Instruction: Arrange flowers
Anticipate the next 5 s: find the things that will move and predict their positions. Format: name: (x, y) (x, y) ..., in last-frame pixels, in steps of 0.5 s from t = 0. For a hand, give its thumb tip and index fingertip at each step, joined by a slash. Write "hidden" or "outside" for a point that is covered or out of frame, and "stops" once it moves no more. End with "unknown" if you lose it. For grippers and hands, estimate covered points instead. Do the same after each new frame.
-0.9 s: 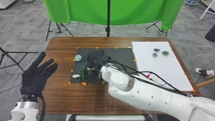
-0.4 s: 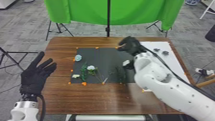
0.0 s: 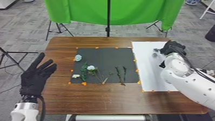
small grey-blue flower head: (155, 55) hidden hidden hidden hidden hidden hidden (107, 72) stops
left black-gloved robot hand: (43, 54)/(52, 61) (42, 54)/(51, 61) (44, 53)/(52, 60) (44, 54)/(53, 61) (45, 54)/(53, 62) (45, 55)/(54, 62) stops
right black-gloved robot hand: (161, 52)/(163, 49) (155, 54)/(156, 51) (152, 57)/(154, 54) (133, 63)/(134, 60) (114, 68)/(113, 65) (112, 67)/(112, 63) (115, 64)/(115, 59) (138, 54)/(141, 49) (162, 51)/(164, 49) (160, 55)/(163, 53) (145, 60)/(148, 57)

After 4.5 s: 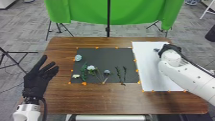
right black-gloved robot hand: (160, 55)/(163, 53) (145, 60)/(148, 57) (131, 65)/(132, 61) (118, 68)/(118, 63) (125, 61)/(125, 55) (146, 51)/(148, 47) (157, 50)/(158, 47) (156, 55)/(158, 51) (153, 53)/(155, 50) (143, 54)/(145, 51) (126, 78)/(128, 73)

